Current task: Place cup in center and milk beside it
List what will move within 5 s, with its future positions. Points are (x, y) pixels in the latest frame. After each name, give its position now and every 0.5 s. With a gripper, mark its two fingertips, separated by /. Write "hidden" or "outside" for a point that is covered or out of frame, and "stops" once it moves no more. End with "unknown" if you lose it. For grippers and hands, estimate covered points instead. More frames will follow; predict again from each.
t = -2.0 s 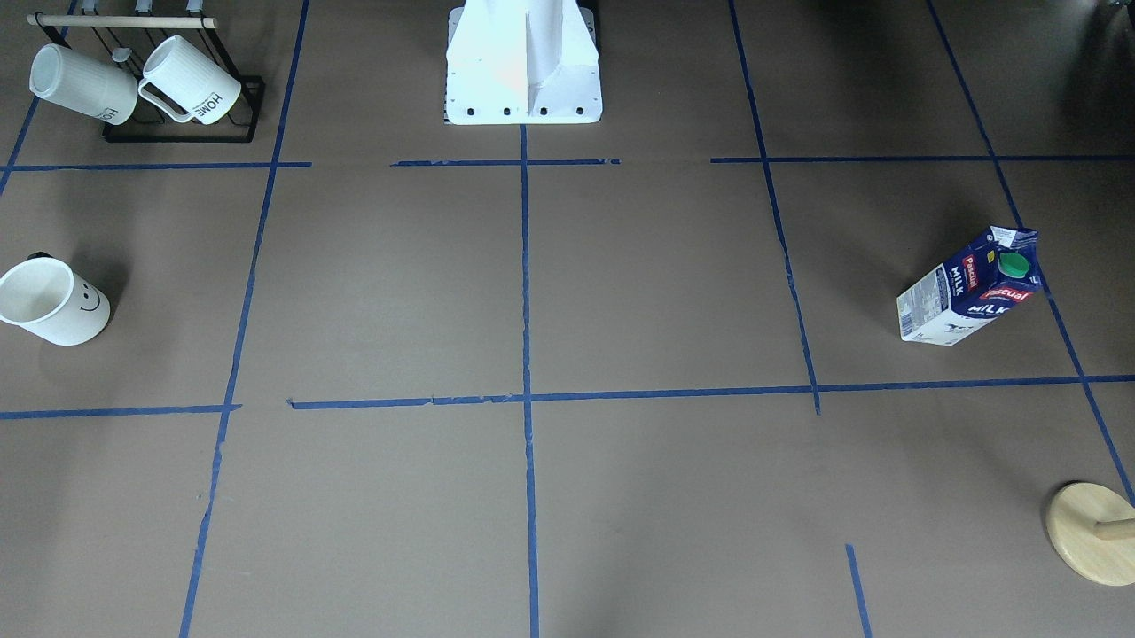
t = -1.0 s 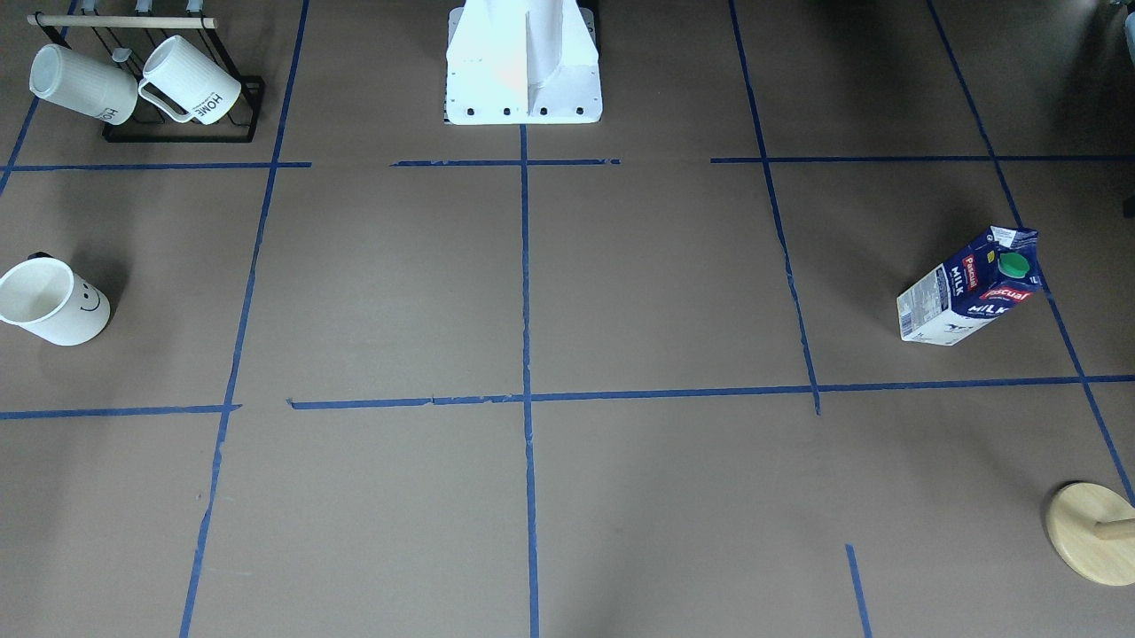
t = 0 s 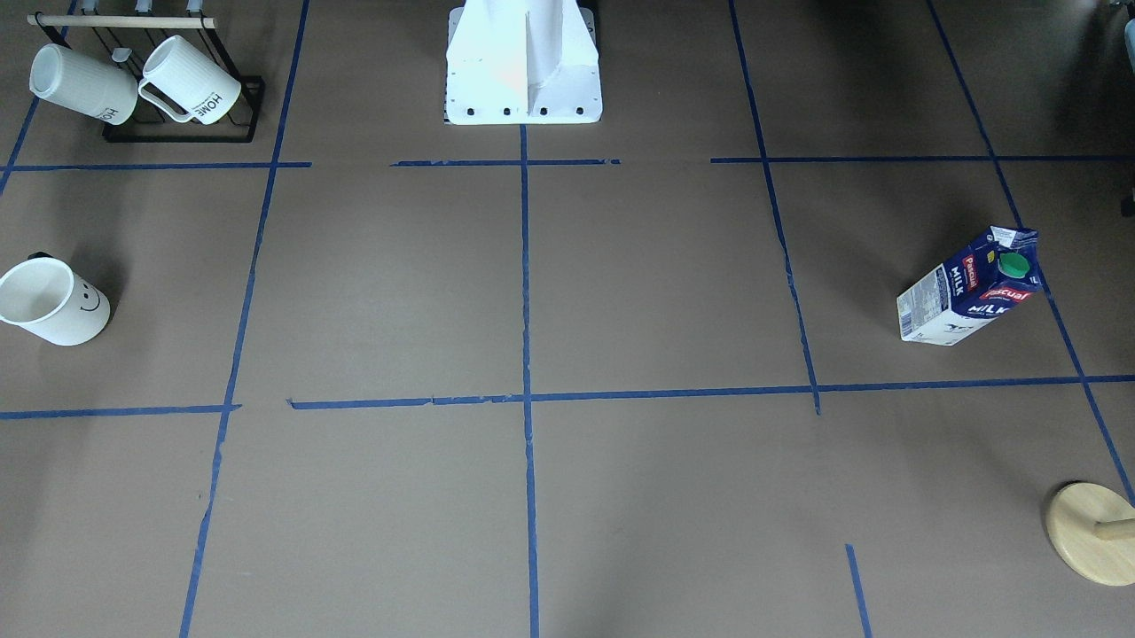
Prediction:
white mug with black handle: (55, 299) (55, 299) (55, 299) (93, 295) (144, 290) (225, 287) (411, 296) (490, 311) (539, 325) stops
robot's right gripper: outside (27, 289)/outside (41, 300)/outside (44, 312)/outside (43, 308)/(38, 308) (205, 279)/(201, 280) (394, 285)/(390, 285) (480, 305)/(475, 304) (510, 313)/(505, 312) (524, 313)/(498, 308) (501, 271)/(440, 265)

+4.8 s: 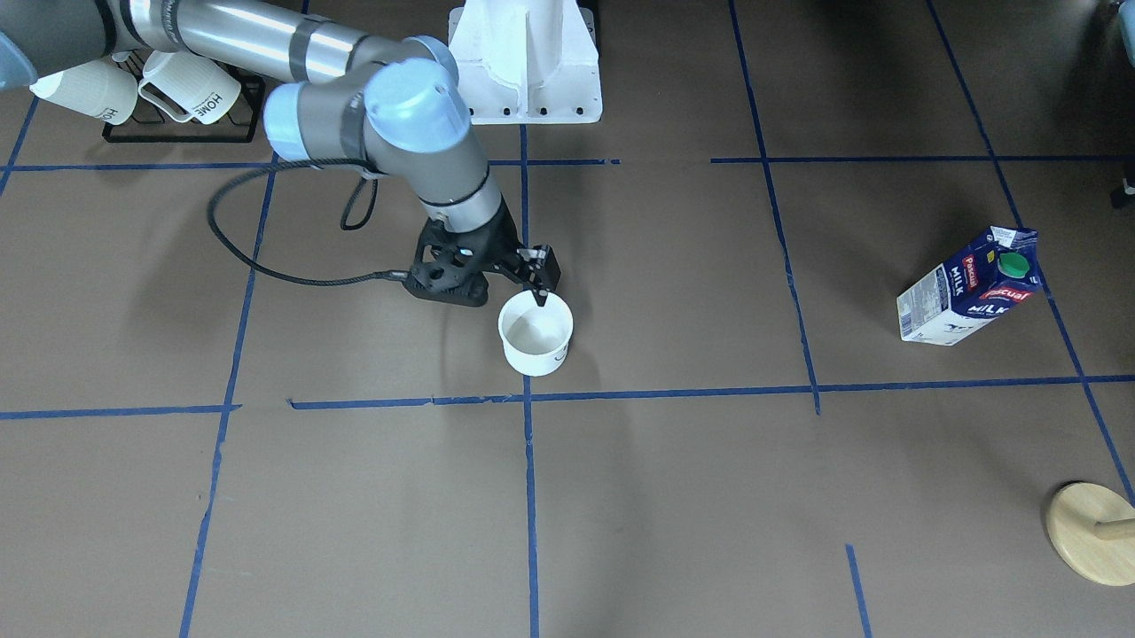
blue and white milk carton: (968, 287) (968, 287) (968, 287) (968, 287) (968, 287) (967, 287) (965, 288) (963, 289) (870, 294) (751, 310) (648, 326)
robot's left gripper: outside/(1116, 200) outside/(1111, 204) (1113, 233)/(1041, 222) (1050, 230)/(982, 223) (1040, 239)/(971, 233) (1036, 258)/(968, 253) (1032, 271)/(966, 266) (1014, 274)/(969, 270) (931, 273)/(902, 274) (748, 277)/(719, 279) (678, 307)/(647, 310)
robot's right gripper: (536, 298)/(485, 291) (393, 247)/(334, 240) (157, 225)/(101, 223) (80, 209)/(21, 213) stops

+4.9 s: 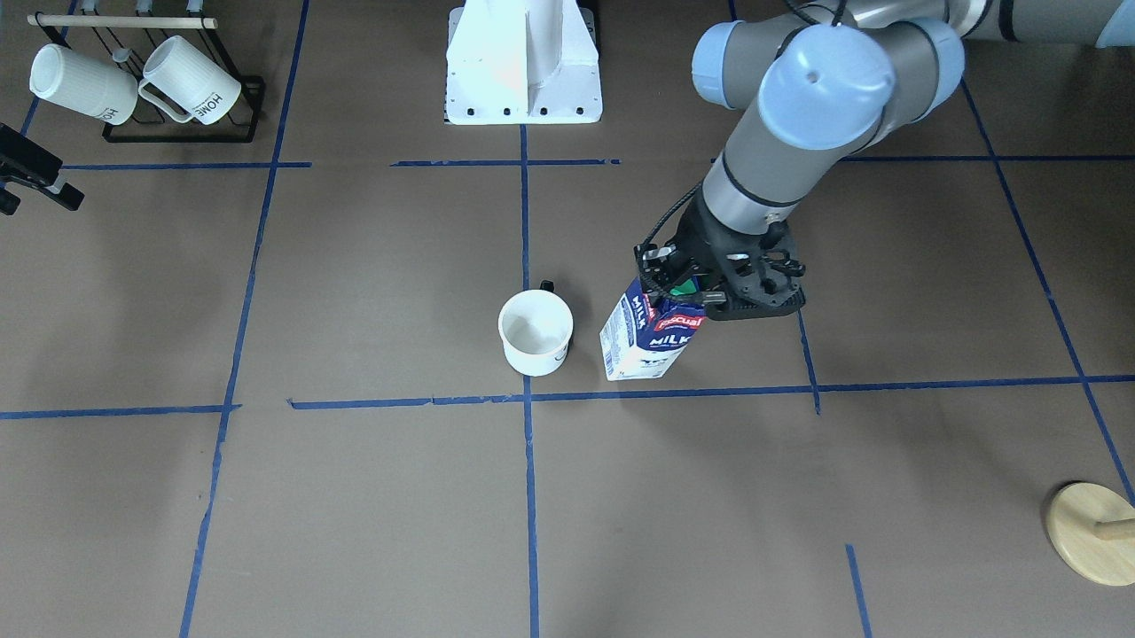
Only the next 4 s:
blue and white milk carton: (651, 326) (634, 327) (617, 329) stops
robot's left gripper: (685, 306)/(654, 308) (654, 308)/(623, 310) (644, 310)/(607, 313) (675, 271)/(598, 274) (816, 207)/(736, 201) (1033, 183)/(949, 172) outside/(1124, 165) outside outside
robot's right gripper: (79, 205)/(20, 210) (80, 205)/(21, 210) (81, 205)/(22, 210) (81, 205)/(22, 210) (78, 206)/(19, 211) (41, 206)/outside outside outside outside

